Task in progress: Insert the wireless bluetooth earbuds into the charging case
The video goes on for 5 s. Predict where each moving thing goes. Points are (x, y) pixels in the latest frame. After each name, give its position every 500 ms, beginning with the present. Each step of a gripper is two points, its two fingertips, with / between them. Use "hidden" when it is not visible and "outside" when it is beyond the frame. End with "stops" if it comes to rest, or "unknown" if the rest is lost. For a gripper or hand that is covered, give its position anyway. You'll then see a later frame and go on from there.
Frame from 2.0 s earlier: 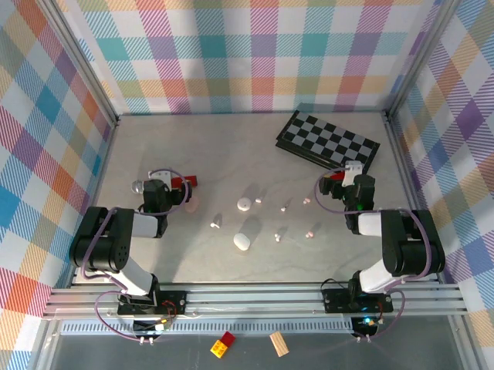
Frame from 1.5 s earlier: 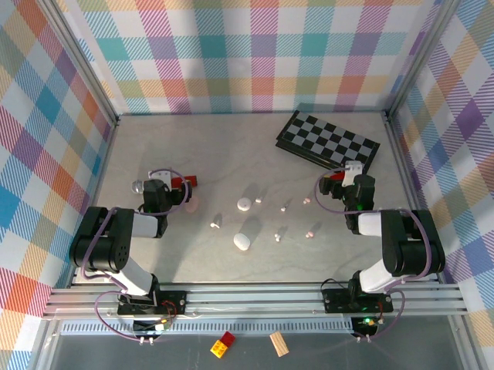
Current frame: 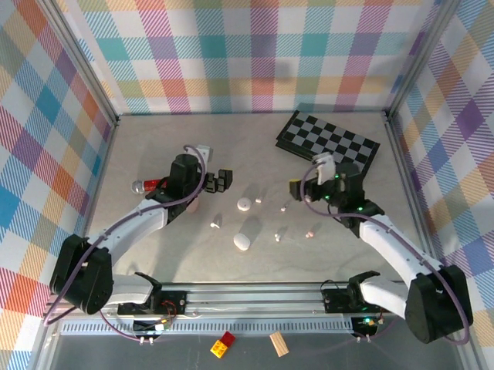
round white charging case: (244, 204) (244, 204) (244, 204) (244, 204) (244, 204) (244, 194) (246, 189) (249, 187) (247, 177) (256, 176) (260, 177)
robot's left gripper: (202, 167)/(227, 172) (194, 180)/(217, 175) (191, 180)/(214, 175) (191, 182)/(214, 177) (191, 183)/(214, 178) (220, 186)/(232, 180) (243, 191)/(249, 187) (249, 189)/(251, 188) (248, 177)/(249, 178) (257, 175)/(258, 177) (261, 177)/(261, 179)
robot's right gripper: (291, 182)/(314, 173) (245, 203)/(262, 187) (236, 209)/(248, 194) (240, 210)/(249, 199) (243, 208)/(249, 199) (244, 196)/(249, 186) (244, 197)/(249, 187) (245, 193)/(250, 183) (270, 182)/(279, 167) (269, 175)/(270, 168) (263, 179)/(263, 175)

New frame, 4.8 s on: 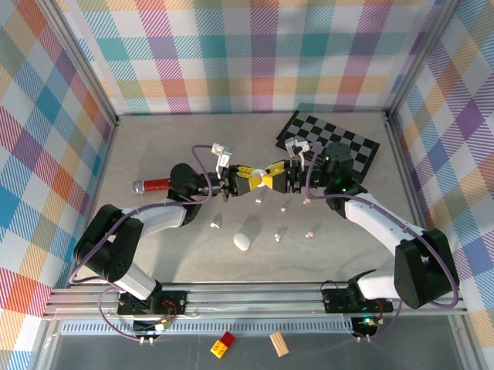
round white charging case: (259, 177) (260, 177) (260, 176) (259, 178) (258, 180) (256, 182) (256, 183) (256, 184) (255, 186) (252, 184) (249, 182)
robot's left gripper: (261, 177)/(261, 180) (263, 176)/(262, 178) (263, 174)/(262, 180) (258, 175)/(258, 184) (257, 185)/(258, 196) (258, 191)/(259, 199) (260, 189)/(260, 193) (259, 187)/(259, 191) (258, 191)/(259, 195) (255, 189)/(256, 193) (250, 186)/(251, 191)
robot's right gripper: (264, 179)/(264, 173) (264, 178)/(264, 176) (264, 177)/(264, 175) (265, 178)/(266, 176) (262, 181)/(262, 178) (261, 185)/(261, 183) (261, 186)/(261, 184) (260, 183)/(263, 174) (262, 176)/(270, 162) (292, 171)/(312, 170) (277, 191)/(292, 192)

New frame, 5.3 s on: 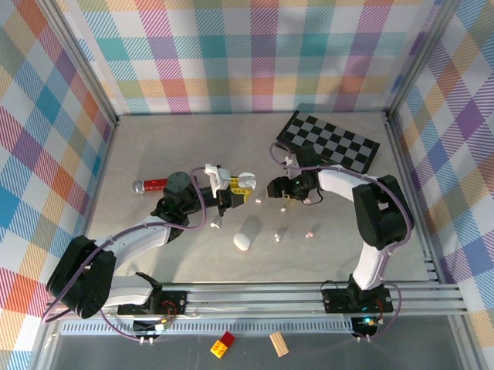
round white charging case: (246, 181) (240, 173) (237, 170) (232, 170) (227, 169) (225, 169) (229, 172) (238, 175) (251, 175) (264, 176) (268, 176)
robot's left gripper: (249, 185)/(250, 190) (243, 178)/(245, 182) (241, 175)/(242, 179) (230, 172)/(232, 176) (228, 173)/(230, 176) (228, 174)/(231, 177) (229, 174)/(231, 178) (241, 180)/(243, 184) (255, 181)/(257, 185) (266, 181)/(268, 184) (271, 182)/(273, 186)
robot's right gripper: (269, 195)/(284, 196) (270, 203)/(284, 205) (276, 211)/(290, 211) (279, 204)/(291, 204) (280, 209)/(289, 209) (281, 210)/(286, 210) (281, 206)/(286, 206) (281, 184)/(286, 183) (280, 168)/(285, 167) (275, 167)/(279, 166) (274, 167)/(278, 166)

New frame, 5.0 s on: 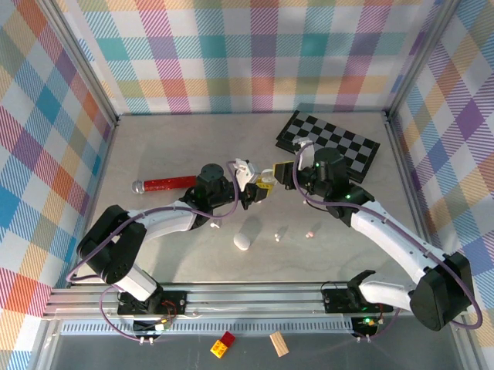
round white charging case: (268, 177) (268, 175) (269, 173) (260, 167) (243, 158) (222, 148) (182, 132) (163, 126) stops
robot's left gripper: (271, 182)/(273, 186) (272, 180)/(274, 184) (273, 179)/(275, 183) (273, 178)/(275, 181) (268, 176)/(270, 180) (222, 151)/(226, 153) (181, 135)/(185, 136) (167, 129)/(171, 130) stops
robot's right gripper: (274, 167)/(278, 166) (273, 168)/(277, 167) (272, 170)/(276, 169) (269, 172)/(278, 169) (276, 171)/(292, 167) (247, 191)/(260, 184) (212, 222)/(224, 212) (212, 230)/(221, 221) (211, 227)/(218, 220) stops

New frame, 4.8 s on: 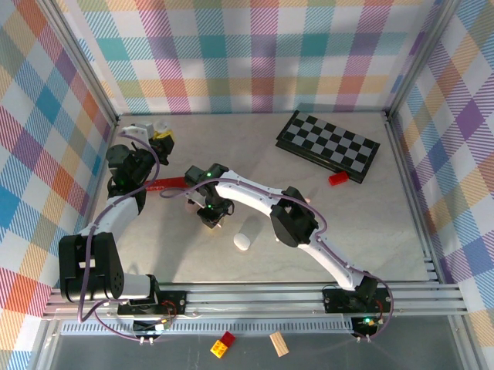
round white charging case: (161, 126) (161, 126) (163, 127) (201, 143) (226, 158) (236, 166) (238, 167) (237, 166) (237, 165) (239, 169) (242, 178)
robot's left gripper: (165, 131)/(169, 132) (165, 131)/(169, 132) (169, 131)/(173, 133) (205, 148)/(208, 151) (230, 164)/(232, 168) (243, 175)/(245, 179) (243, 172)/(246, 176) (244, 171)/(246, 175) (243, 171)/(246, 174) (244, 171)/(246, 175) (246, 182)/(248, 186)
robot's right gripper: (212, 226)/(216, 222) (214, 224)/(216, 221) (223, 203)/(226, 201) (240, 182)/(244, 181) (244, 165)/(247, 163) (239, 161)/(242, 159) (238, 162)/(241, 160) (238, 163)/(241, 161) (236, 164)/(241, 161) (245, 160)/(258, 154) (241, 158)/(257, 154)

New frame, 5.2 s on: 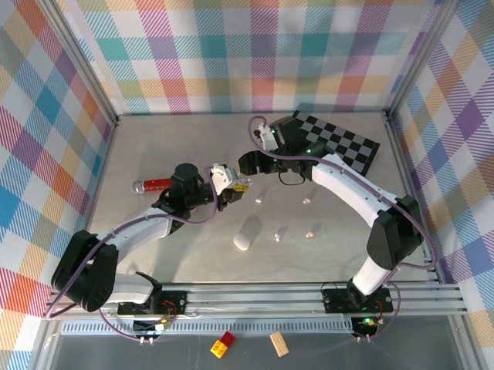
round white charging case: (243, 182) (244, 182) (247, 183) (253, 188) (255, 190) (263, 184) (271, 174) (262, 173) (254, 171) stops
robot's left gripper: (245, 182)/(247, 187) (245, 183)/(247, 188) (247, 185)/(249, 190) (255, 193)/(256, 198) (257, 194)/(257, 199) (256, 185)/(258, 202) (242, 176)/(255, 201) (235, 179)/(251, 201) (233, 177)/(251, 198) (208, 165)/(229, 175) (203, 165)/(224, 169)
robot's right gripper: (240, 167)/(256, 164) (245, 173)/(261, 167) (255, 190)/(269, 175) (259, 193)/(262, 180) (258, 196)/(259, 187) (260, 191)/(261, 185) (281, 170)/(285, 168) (265, 167)/(268, 168) (250, 167)/(260, 171) (260, 181)/(276, 179) (238, 245)/(253, 227)

